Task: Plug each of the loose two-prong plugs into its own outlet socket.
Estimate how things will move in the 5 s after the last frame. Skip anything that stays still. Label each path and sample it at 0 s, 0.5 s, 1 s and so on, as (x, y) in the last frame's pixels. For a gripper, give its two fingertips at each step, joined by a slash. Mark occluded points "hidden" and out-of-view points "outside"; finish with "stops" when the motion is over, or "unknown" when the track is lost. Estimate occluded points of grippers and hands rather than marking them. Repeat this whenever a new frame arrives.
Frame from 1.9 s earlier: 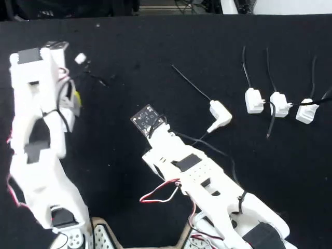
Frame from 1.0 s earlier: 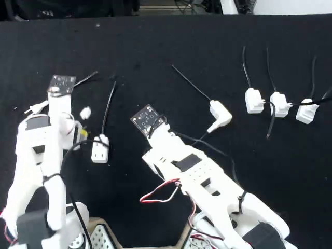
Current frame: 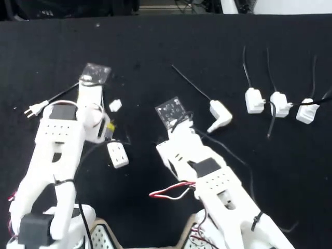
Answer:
white outlet socket with black cord: (118, 154) (117, 152) (116, 151) (116, 151) (118, 159) (119, 164) stops
white two-prong plug with black cord: (37, 108) hidden hidden hidden hidden (37, 108) (37, 108) (37, 106) (37, 107) (42, 108) (52, 103)
left gripper: (109, 138)/(100, 136) (95, 136)/(86, 136) (80, 134)/(72, 135) (70, 134)/(62, 136) (81, 145)/(71, 146) (79, 143)/(68, 144) (57, 120)/(46, 126) (40, 101)/(30, 110) (40, 102)/(33, 109) (47, 104)/(39, 110) (57, 100)/(49, 104)

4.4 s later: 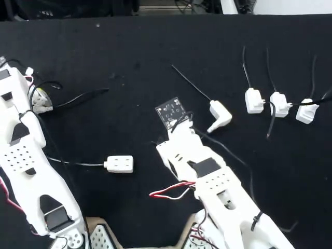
white two-prong plug with black cord: (40, 109) (50, 104) (60, 99) (68, 96) (77, 109) (121, 138) (161, 154) (150, 160) (150, 159) (150, 159) hidden
left gripper: (45, 104)/(37, 111) (55, 101)/(47, 105) (65, 98)/(57, 100) (74, 97)/(65, 97) (83, 108)/(74, 107) (128, 138)/(118, 135) (167, 152)/(156, 150) (145, 148)/(131, 148) (97, 135)/(83, 140) (97, 137)/(79, 144) (97, 138)/(79, 144)
right gripper: (170, 156)/(177, 150) (170, 156)/(177, 150) (170, 156)/(177, 150) (171, 154)/(179, 148) (188, 143)/(197, 140) (226, 133)/(238, 133) (232, 140)/(245, 141) (210, 158)/(223, 154) (163, 171)/(174, 161) (149, 169)/(160, 160) (154, 165)/(161, 157)

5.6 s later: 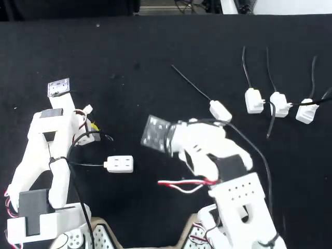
white two-prong plug with black cord: (187, 157) hidden hidden hidden hidden (176, 173) hidden hidden hidden hidden hidden
left gripper: (97, 138)/(79, 144) (97, 138)/(79, 144) (97, 138)/(79, 144) (97, 138)/(79, 144) (97, 138)/(79, 144) (97, 138)/(79, 144) (97, 138)/(79, 145) (97, 140)/(76, 147) (96, 140)/(73, 148) (99, 138)/(75, 146) (119, 130)/(91, 138)
right gripper: (187, 161)/(190, 153) (185, 183)/(188, 174) (178, 183)/(181, 174) (178, 184)/(182, 176) (177, 182)/(181, 173) (176, 179)/(180, 171) (177, 183)/(181, 175) (177, 183)/(181, 175) (171, 178)/(176, 170) (158, 171)/(164, 163) (133, 165)/(140, 158)

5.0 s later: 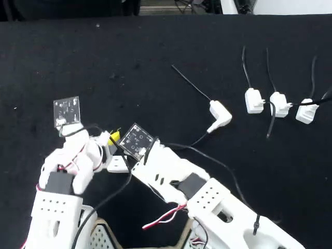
white two-prong plug with black cord: hidden hidden hidden hidden hidden hidden (146, 147) (141, 160) (136, 164) (134, 166) (135, 163)
left gripper: (119, 130)/(91, 138) (120, 140)/(95, 140) (122, 142)/(98, 141) (125, 136)/(97, 139) (126, 134)/(96, 137) (126, 133)/(96, 137) (98, 125)/(71, 136) (93, 140)/(69, 148) (92, 154)/(73, 158) (96, 159)/(78, 163) (99, 161)/(81, 165)
right gripper: (133, 165)/(140, 158) (133, 163)/(139, 156) (133, 161)/(140, 153) (133, 156)/(139, 149) (133, 154)/(139, 147) (133, 154)/(139, 146) (143, 153)/(149, 145) (141, 165)/(147, 158) (136, 170)/(142, 162) (134, 171)/(140, 164) (135, 168)/(141, 161)

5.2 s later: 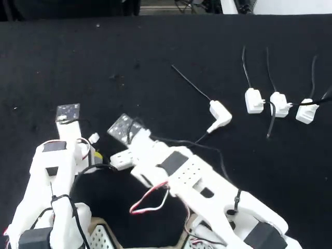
white two-prong plug with black cord: (136, 161) (129, 160) (122, 160) (118, 157) (118, 157) (118, 157) (126, 152) (135, 149) (137, 148) stops
left gripper: (100, 162)/(82, 165) (103, 154)/(85, 158) (107, 146)/(88, 151) (109, 144)/(90, 148) (109, 145)/(91, 149) (109, 144)/(91, 149) (102, 141)/(84, 149) (96, 153)/(78, 158) (94, 163)/(77, 166) stops
right gripper: (136, 167)/(142, 159) (129, 166)/(135, 158) (122, 165)/(127, 158) (118, 163)/(123, 156) (117, 162)/(123, 155) (118, 163)/(123, 155) (125, 158)/(131, 151) (133, 154)/(139, 147) stops

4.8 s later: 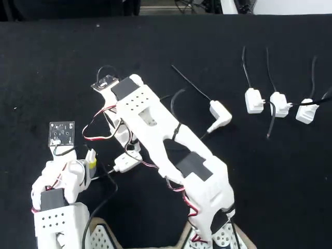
left gripper: (94, 163)/(77, 166) (94, 163)/(77, 166) (94, 163)/(77, 166) (94, 163)/(77, 166) (94, 162)/(77, 166) (93, 161)/(75, 166) (85, 162)/(68, 167) (76, 161)/(60, 168) (76, 161)/(59, 168) (73, 162)/(57, 168) (64, 160)/(49, 168)
right gripper: (132, 152)/(140, 146) (134, 154)/(142, 149) (134, 154)/(141, 149) (132, 154)/(140, 149) (131, 156)/(139, 150) (129, 157)/(138, 151) (124, 158)/(136, 149) (119, 150)/(133, 140) (109, 128)/(121, 114) (124, 156)/(129, 138) (131, 194)/(133, 177)

